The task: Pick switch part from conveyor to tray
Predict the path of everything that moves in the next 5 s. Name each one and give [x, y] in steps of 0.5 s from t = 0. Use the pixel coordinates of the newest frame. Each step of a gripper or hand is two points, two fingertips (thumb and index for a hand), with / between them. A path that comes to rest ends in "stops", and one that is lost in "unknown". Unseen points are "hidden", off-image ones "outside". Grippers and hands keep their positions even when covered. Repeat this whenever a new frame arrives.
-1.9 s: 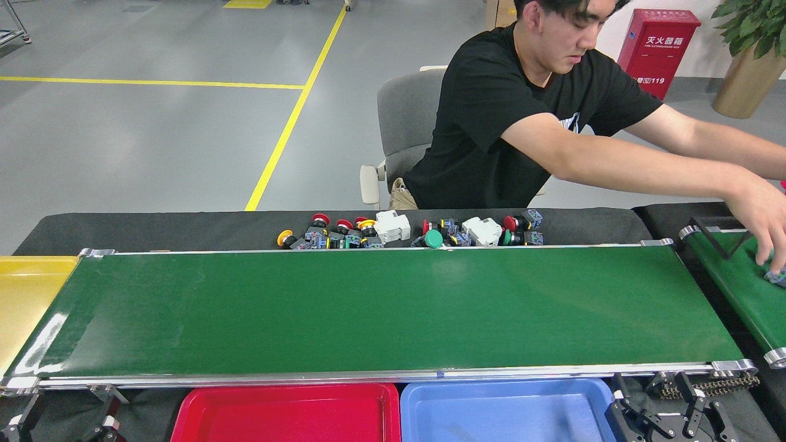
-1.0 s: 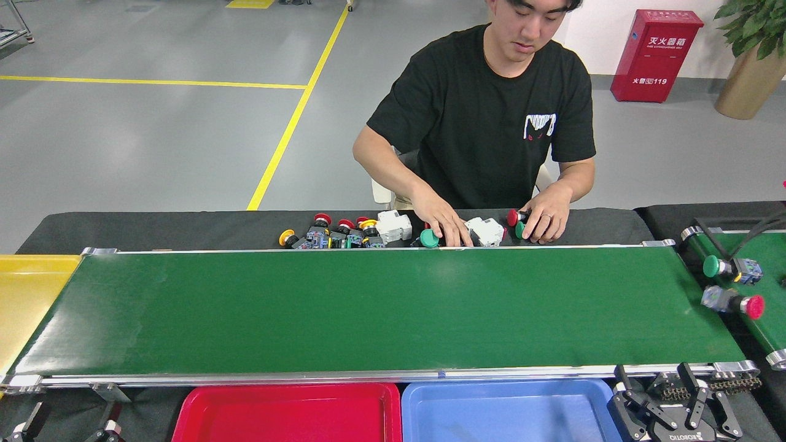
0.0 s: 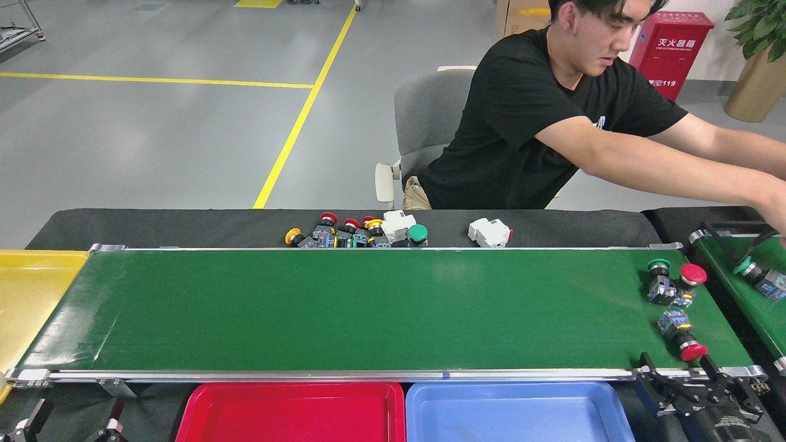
red push-button switch: [682, 335] [660, 336] [619, 328] [456, 382] [345, 418] [338, 419] [344, 418] [345, 417] [355, 414] [351, 415] [348, 414]
green push-button switch: [661, 281] [641, 283] [616, 282] [606, 287] [584, 287] [554, 285] [538, 286] [519, 285] [510, 286] [433, 313] [290, 440]
red push-button switch: [688, 286] [668, 288] [643, 287] [632, 293] [609, 293] [577, 289] [561, 291] [544, 293] [535, 296] [467, 322] [375, 420]
green push-button switch: [761, 277] [708, 307] [673, 314] [663, 320] [639, 321] [608, 317] [594, 317] [583, 311] [578, 311] [547, 307] [526, 307]
green push-button switch: hidden hidden [764, 277] [736, 304] [701, 318] [671, 314] [657, 318] [635, 318] [625, 324] [592, 321] [569, 319]
red push-button switch: hidden hidden [776, 262] [754, 282] [723, 294] [692, 296] [678, 300] [659, 301] [649, 308] [617, 303] [596, 302]
red push-button switch: hidden hidden hidden hidden hidden [738, 281] [708, 289] [692, 290] [685, 297] [653, 292] [634, 293]
green push-button switch: hidden hidden hidden hidden hidden [780, 284] [761, 301] [729, 312] [720, 321] [687, 317] [666, 317]
white circuit breaker: [398, 227] [400, 227] [400, 227] [408, 227] [416, 226] [420, 226] [429, 222] [549, 186] hidden [782, 295] [763, 318]
yellow push-button switch: [376, 235] [379, 235] [379, 235] [392, 235] [403, 235] [408, 235] [427, 232] [567, 193] hidden hidden hidden
green push-button switch: [366, 241] [369, 241] [370, 241] [405, 238] [442, 234] [481, 231] [599, 212] hidden hidden hidden hidden
white circuit breaker: [489, 232] [492, 233] [493, 233] [469, 236] [465, 235] [499, 230] [617, 210] hidden hidden hidden hidden
yellow push-button switch: [302, 241] [305, 240] [306, 239] [317, 237] [318, 237] [312, 238] [319, 237] [322, 236] [337, 235] [332, 235] [329, 236]
red push-button switch: [324, 227] [327, 227] [328, 227] [338, 226] [339, 226] [333, 226] [341, 225] [343, 225] [357, 222] [353, 222] [351, 225]
green push-button switch: [415, 237] [418, 236] [419, 236] [392, 236] [365, 238] [352, 239] [357, 238] [359, 237] [374, 236] [369, 236] [365, 237]
red push-button switch: [345, 233] [348, 233] [349, 233] [359, 231] [359, 230] [354, 230] [361, 228] [362, 228] [377, 227] stops
red push-button switch: [368, 228] [371, 228] [372, 228] [380, 228] [386, 229] [387, 227] [388, 220] [391, 220] [405, 220] [399, 220] [388, 225]
hand on the left: [784, 243]/[785, 247] [735, 205]/[759, 200] [440, 196]/[456, 193] [422, 219]/[411, 222] [418, 231]/[396, 240] [430, 228]/[415, 242] [450, 227]/[432, 240] [577, 188]/[553, 207] outside [418, 179]/[404, 190] [369, 215]/[337, 234]
hand on the right: outside outside [506, 189]/[526, 227] [453, 208]/[459, 235] [430, 219]/[427, 237] [465, 216]/[461, 229] [580, 197]/[584, 212] outside outside [508, 161]/[504, 188] [385, 213]/[376, 227]
robot's left gripper: [59, 404]/[123, 405] [63, 396]/[126, 398] [62, 392]/[125, 394] [66, 383]/[129, 386] [73, 381]/[135, 385] [57, 394]/[122, 396] [64, 387]/[128, 392] [65, 383]/[128, 388] [99, 359]/[158, 369] stops
robot's right gripper: [708, 359]/[651, 357] [688, 339]/[654, 338] [625, 332]/[622, 333] [412, 372]/[381, 422] [455, 365]/[412, 400] [585, 361]/[529, 358] [562, 318]/[511, 315] [569, 299]/[520, 295] [526, 292]/[524, 292] [468, 306]/[467, 306] [371, 385]/[332, 432]

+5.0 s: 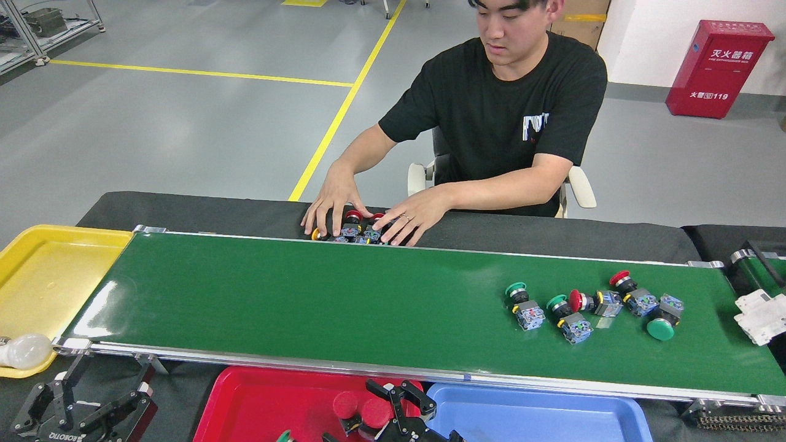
red push-button switch: [348, 414] [338, 417] [335, 417] [342, 415] [343, 415] [337, 417] [322, 419] [303, 420] [307, 419] [314, 414] [319, 414]
green push-button switch: [526, 307] [488, 302] [462, 301] [443, 300] [421, 298] [390, 298] [349, 301] [303, 306] [282, 306] [266, 300] [268, 345]
green push-button switch: [569, 319] [531, 315] [505, 312] [485, 312] [467, 312] [412, 384] [363, 433] [344, 434] [347, 433] [353, 431] [359, 430]
red push-button switch: [596, 302] [558, 296] [531, 293] [513, 295] [494, 295] [464, 292] [423, 291] [377, 292] [356, 292] [342, 292] [325, 291]
red push-button switch: [634, 293] [595, 285] [569, 284] [551, 285] [530, 284] [499, 281] [458, 279] [412, 278] [393, 279] [379, 278] [364, 277]
green push-button switch: [666, 317] [626, 309] [599, 306] [580, 308] [558, 307] [526, 304] [484, 300] [437, 297] [417, 298] [402, 298] [385, 298]
white circuit breaker: [763, 318] [721, 311] [692, 309] [674, 314] [652, 313] [619, 309] [575, 301] [527, 293] [506, 294] [491, 296] [464, 301]
yellow push-button switch: hidden [758, 290] [725, 290] [676, 284] [653, 284] [621, 279] [577, 271] [529, 263] [510, 265] [498, 268] [484, 270]
green push-button switch: hidden [781, 304] [732, 329] [713, 335] [691, 334] [656, 328] [611, 318] [561, 309] [541, 307] [526, 307] [494, 319]
white circuit breaker: hidden [784, 273] [770, 294] [749, 313] [731, 320] [696, 314] [649, 303] [599, 292] [579, 294] [566, 297] [551, 301]
yellow push-button switch: [329, 236] [327, 237] [332, 235] [421, 194] [751, 200] [773, 251] [741, 288] [665, 295] [645, 299] [633, 304] [619, 309]
red push-button switch: [351, 225] [340, 231] [344, 232] [420, 185] [749, 190] [772, 237] [757, 265] [694, 270] [658, 283] [649, 288] [636, 293]
green push-button switch: [365, 237] [354, 238] [369, 241] [493, 225] hidden hidden hidden hidden [757, 282] [719, 292] [679, 304]
red push-button switch: [372, 227] [356, 228] [360, 232] [491, 213] hidden hidden hidden [738, 254] [700, 265] [682, 280] [676, 290]
red push-button switch: [388, 225] [369, 228] [376, 232] [504, 214] hidden hidden hidden [752, 239] [736, 251] [721, 270] [697, 291]
hand on the left: [368, 215]/[336, 235] [349, 224]/[326, 242] [360, 227]/[344, 242] [430, 174]/[427, 195] [769, 191]/[763, 225] [656, 159]/[649, 186] [496, 165]/[487, 181] [362, 213]/[351, 219] [374, 210]/[361, 217] [384, 209]/[371, 217] [386, 209]/[375, 217]
hand on the right: [384, 214]/[375, 227] [352, 217]/[349, 228] [367, 221]/[360, 236] [482, 214]/[499, 232] outside outside [645, 156]/[665, 158] [506, 203]/[516, 208] [503, 204]/[512, 210] [512, 205]/[522, 211] [521, 207]/[531, 213]
robot's left gripper: [97, 361]/[156, 370] [85, 367]/[145, 375] [85, 367]/[146, 375] [87, 364]/[148, 372] [85, 364]/[146, 372] [74, 367]/[136, 374] [89, 359]/[151, 368] [234, 333]/[284, 350] [257, 311]/[304, 323] [269, 309]/[273, 309] [285, 336]/[287, 337]
robot's right gripper: [371, 385]/[332, 432] [497, 368]/[448, 382] [570, 360]/[515, 355] [523, 314]/[478, 314] [470, 309]/[469, 309] [366, 384]/[323, 428] [464, 356]/[412, 376] [560, 382]/[505, 384] [552, 323]/[500, 323] [548, 321]/[498, 321] [516, 313]/[515, 313]

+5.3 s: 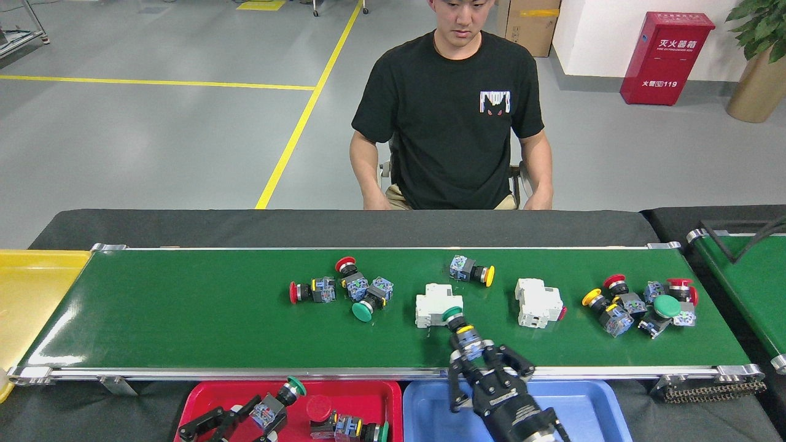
red push-button switch: [321, 417] [320, 421] [298, 429] [297, 429] [304, 425] [318, 420] [324, 416] [315, 418] [296, 428] [288, 436] [293, 435]
green push-button switch: [278, 404] [273, 418] [254, 429] [252, 428] [258, 424] [272, 416] [278, 412] [269, 416] [251, 428] [244, 434] [250, 434]
green push-button switch: [361, 431] [366, 432] [349, 435] [348, 434] [354, 431] [366, 427] [371, 424] [362, 426] [345, 433] stops
red push-button switch: [312, 291] [294, 289] [247, 299] [221, 300] [205, 296] [211, 281] [214, 277] [196, 289] [180, 324] [191, 368] [223, 414]
red push-button switch: [351, 277] [335, 276] [289, 283] [262, 284] [248, 281] [253, 271] [251, 266] [227, 273] [179, 286] [140, 292] [123, 289]
green push-button switch: [372, 298] [354, 298] [308, 304] [282, 305] [266, 302] [267, 292] [265, 288] [242, 297] [236, 329] [249, 357] [244, 359]
white circuit breaker: [438, 306] [419, 307] [373, 309] [346, 309] [329, 309] [321, 304] [307, 302] [274, 307] [237, 320] [213, 327] [192, 327]
yellow push-button switch: [472, 271] [456, 272] [411, 272] [385, 271] [370, 271] [365, 270] [352, 269] [321, 272] [276, 280] [243, 285] [225, 285]
green push-button switch: [463, 333] [399, 419] hidden hidden hidden hidden hidden hidden hidden hidden hidden
white circuit breaker: [538, 303] [521, 305] [475, 302] [448, 301] [432, 299] [427, 289] [419, 272] [403, 256] [447, 303] [517, 367] [562, 395]
yellow push-button switch: [607, 312] [589, 315] [542, 308] [514, 307] [497, 309] [494, 308] [480, 306] [448, 305] [408, 307] [378, 310] [358, 311]
red push-button switch: [624, 296] [608, 299] [560, 290] [534, 289] [518, 291] [511, 294] [497, 295] [465, 295] [424, 295] [394, 295] [375, 296]
green push-button switch: [661, 314] [644, 318] [592, 307] [565, 306] [547, 309] [538, 314] [521, 315] [486, 313] [444, 312] [413, 314] [393, 317]
red push-button switch: [669, 292] [655, 298] [605, 288] [579, 287] [563, 290] [558, 295] [543, 297] [508, 294] [466, 291] [438, 291] [419, 294]
red push-button switch: [682, 302] [666, 307] [614, 294] [587, 293] [570, 297] [562, 302] [546, 304] [511, 302] [469, 298] [439, 298] [420, 301]
hand on the left: [392, 209]/[379, 216] [402, 209]/[389, 216] [374, 210]/[362, 217] [371, 210]/[359, 217] [379, 209]/[367, 216] [398, 209]/[385, 216] [408, 209]/[395, 217] [396, 212]/[383, 219] [367, 213]/[355, 220] [354, 212]/[342, 219] [362, 211]/[350, 219]
hand on the right: [526, 207]/[536, 214] [534, 209]/[543, 217] [504, 205]/[514, 211] [502, 204]/[512, 210] [511, 205]/[521, 212] [530, 210]/[539, 216] [539, 213]/[549, 219] [527, 212]/[536, 218] [498, 206]/[508, 212] [485, 201]/[495, 207] [493, 202]/[503, 208]
robot's left gripper: [253, 403]/[295, 437] [148, 405]/[204, 411] [99, 395]/[161, 392] [170, 315]/[222, 317] [175, 302]/[223, 302] [190, 284]/[236, 282] [201, 269]/[247, 268] [193, 286]/[232, 283] [169, 332]/[179, 332] [190, 356]/[199, 358] [204, 400]/[249, 425]
robot's right gripper: [471, 333]/[471, 333] [383, 395]/[341, 440] [512, 363]/[458, 372] [522, 334]/[469, 339] [449, 309]/[401, 322] [448, 291]/[402, 302] [432, 282]/[431, 283] [407, 263]/[406, 264] [461, 320]/[461, 321] [545, 372]/[538, 379] [609, 391]/[571, 421]

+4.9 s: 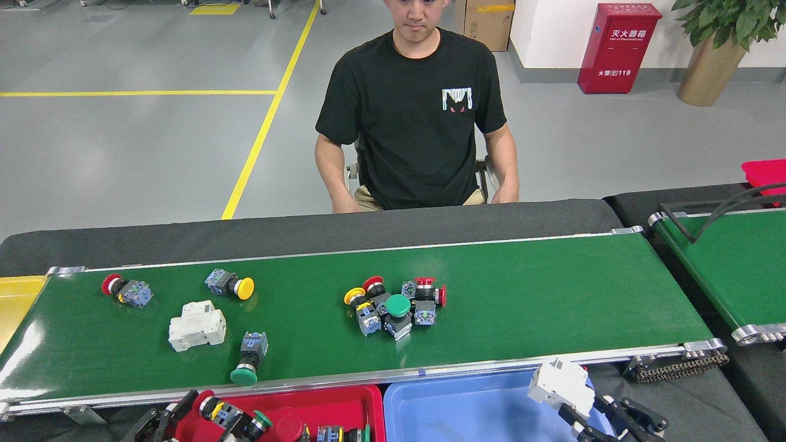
red push-button switch: [292, 435] [295, 435] [291, 436] [282, 439] [278, 441] [278, 441] [288, 435] stops
red push-button switch: [221, 411] [229, 422] [218, 424] [207, 430] [204, 431] [203, 432] [217, 424] stops
red push-button switch: [126, 290] [110, 289] [76, 295] [37, 306] [18, 309] hidden [1, 314] [1, 312] hidden hidden hidden
green push-button switch: [249, 359] [226, 359] [192, 365] [153, 374] [127, 379] [111, 380] [209, 429] hidden hidden hidden hidden
white circuit breaker: [196, 327] [176, 327] [142, 333] [102, 343] [70, 350] [39, 354] [33, 342] [16, 338] hidden hidden hidden
yellow push-button switch: [230, 285] [211, 285] [180, 290] [143, 299] [113, 304] [85, 308] [81, 298] [62, 296] [31, 302] [12, 308] [9, 309]
white circuit breaker: [561, 388] [564, 416] [560, 409] [551, 405] [547, 404] [547, 403] [559, 407] [563, 408] [560, 408] stops
yellow push-button switch: [362, 311] [342, 313] [311, 316] [275, 321] [245, 326] [217, 331] [207, 325] [185, 325] [155, 329] [128, 332] [100, 332]
red push-button switch: [379, 296] [360, 297] [329, 301] [294, 305] [265, 309] [238, 312] [228, 308] [207, 309] [178, 312] [153, 314] [123, 309]
green push-button switch: [398, 317] [376, 318] [344, 321] [307, 326] [277, 331] [248, 335] [235, 331] [211, 331] [179, 336] [153, 337] [119, 331]
red push-button switch: [424, 293] [404, 295] [374, 298] [340, 301] [312, 305] [286, 309] [275, 306] [254, 308] [225, 311] [201, 314] [175, 315]
red push-button switch: [425, 301] [404, 303] [373, 306] [338, 310] [309, 314] [281, 317] [269, 315] [246, 315] [217, 320] [191, 321] [165, 323]
hand on the left: [361, 211]/[349, 219] [365, 211]/[353, 218] [358, 211]/[346, 218] [345, 213]/[333, 220] [342, 214]/[330, 221] [340, 214]/[328, 221] [356, 212]/[344, 219] stops
hand on the right: [493, 201]/[502, 207] [496, 203]/[506, 209] [491, 201]/[501, 208] [479, 200]/[489, 206] [474, 199]/[484, 205] [472, 199]/[482, 205] [489, 201]/[498, 207] stops
robot's left gripper: [201, 399]/[246, 423] [86, 411]/[145, 413] outside [136, 386]/[188, 402] [93, 382]/[144, 386] [113, 377]/[113, 377] [194, 411]/[240, 435] [57, 434]/[122, 428] [103, 372]/[160, 373] [106, 356]/[161, 355] [95, 341]/[148, 335]
robot's right gripper: [595, 388]/[564, 413] [591, 384]/[551, 406] [578, 367]/[525, 369] [570, 368]/[516, 370] [571, 368]/[517, 371] [572, 368]/[518, 371] [579, 367]/[525, 371] stops

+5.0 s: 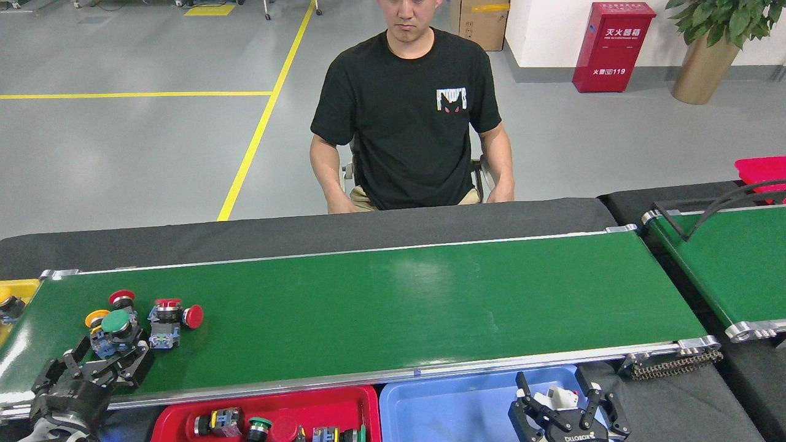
red push-button switch: [287, 435] [290, 433] [290, 433] [290, 433] [296, 434] [298, 435] [297, 435] [293, 435] [283, 438] [288, 436] [330, 427]
green push-button switch: [255, 438] [258, 437] [258, 437] [258, 437] [270, 439] [278, 441] [276, 441] [272, 441] [262, 441] [267, 441] [301, 432]
green push-button switch: [339, 438] [341, 436] [341, 436] [342, 436] [343, 437] [341, 437] [340, 437] [336, 437] [326, 439] [331, 438] [364, 433]
red push-button switch: [216, 425] [219, 421] [219, 421] [219, 421] [221, 421] [221, 421] [219, 422] [215, 423] [204, 429] [210, 427] [242, 404]
yellow push-button switch: [9, 309] [11, 306] [11, 306] [11, 306] [14, 303] [14, 303] [11, 304] [6, 306] hidden hidden [77, 262]
white circuit breaker: [556, 405] [558, 404] [558, 405] [558, 406] [560, 406] [560, 406] [558, 406] [554, 404] [541, 398] [547, 399] [574, 421]
yellow push-button switch: [101, 333] [89, 327] [104, 311] [170, 370] [192, 416] [196, 437] [195, 439] [191, 439] [181, 441] [186, 441] [226, 422]
red push-button switch: [124, 309] [115, 305] [132, 289] [199, 360] [236, 406] [252, 427] [250, 428] [246, 428] [237, 432] [242, 429] [273, 414]
green push-button switch: [122, 331] [94, 329] [107, 318] [161, 398] hidden hidden hidden hidden hidden hidden [212, 441]
red push-button switch: [177, 316] [157, 306] [167, 298] [145, 301] [123, 302] [99, 304] [71, 308] [38, 313] [6, 320] [1, 320] [57, 290]
red push-button switch: [166, 323] [158, 318] [172, 320] [150, 330] [126, 332] [101, 334] [71, 338] [37, 342] [10, 346] [49, 332] [270, 408]
hand on the left: [356, 211]/[344, 219] [359, 211]/[346, 219] [359, 211]/[346, 219] [359, 211]/[346, 218] [361, 210]/[349, 217] [361, 210]/[349, 217] [359, 211]/[347, 218] [354, 212]/[342, 220] [340, 215]/[328, 222] [346, 213]/[334, 220] [394, 209]/[382, 216]
hand on the right: [488, 201]/[497, 207] [490, 201]/[500, 207] [490, 201]/[500, 207] [491, 201]/[501, 207] [493, 201]/[502, 207] [493, 201]/[502, 207] [490, 201]/[500, 207] [486, 201]/[495, 207] [471, 199]/[481, 205] [478, 200]/[488, 206] [527, 209]/[537, 215]
robot's left gripper: [95, 342]/[149, 336] [109, 328]/[119, 325] [126, 314]/[130, 314] [183, 379]/[193, 383] [187, 412]/[233, 432] [56, 431]/[117, 428] [15, 397]/[79, 386] outside/[52, 344] [8, 346]/[22, 342] [45, 323]/[47, 323] [277, 368]/[312, 402]
robot's right gripper: [578, 371]/[524, 376] [578, 373]/[524, 377] [578, 373]/[524, 378] [578, 374]/[524, 379] [578, 376]/[524, 381] [578, 376]/[524, 381] [574, 376]/[520, 382] [575, 372]/[521, 378] [561, 361]/[508, 370] [558, 362]/[505, 373] [614, 358]/[558, 360]

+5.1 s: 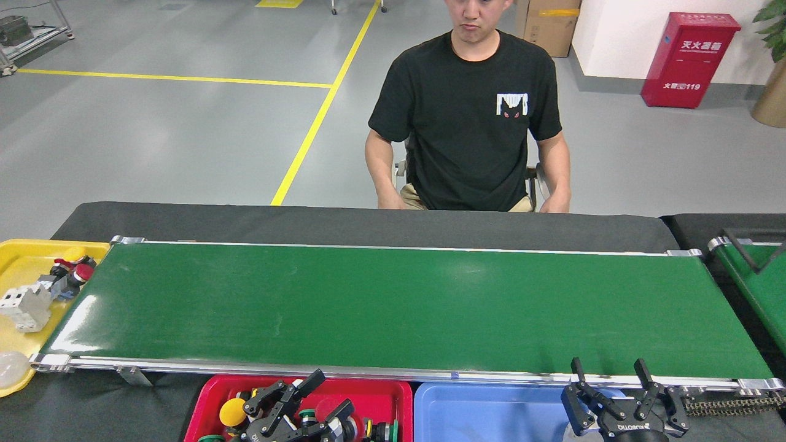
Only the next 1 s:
red push-button switch: [341, 425] [314, 425] [314, 425]
green push-button switch: [311, 430] [293, 437] [293, 437]
green push-button switch: [373, 431] [356, 433] [356, 433]
red push-button switch: [250, 398] [239, 410] [239, 410]
red push-button switch: [54, 276] [20, 294] [20, 293]
white circuit breaker: [26, 307] [2, 328] [2, 328]
yellow push-button switch: [77, 262] [45, 277] [45, 276]
yellow push-button switch: [237, 416] [221, 428] [221, 427]
red push-button switch: [72, 281] [40, 300] [41, 300]
hand on the left: [408, 207]/[395, 215] [384, 209]/[372, 216] [389, 206]/[377, 214]
hand on the right: [540, 211]/[550, 217] [518, 205]/[528, 211] [511, 205]/[522, 211]
robot's left gripper: [311, 378]/[346, 416] [70, 377]/[131, 377] [46, 415]/[110, 413]

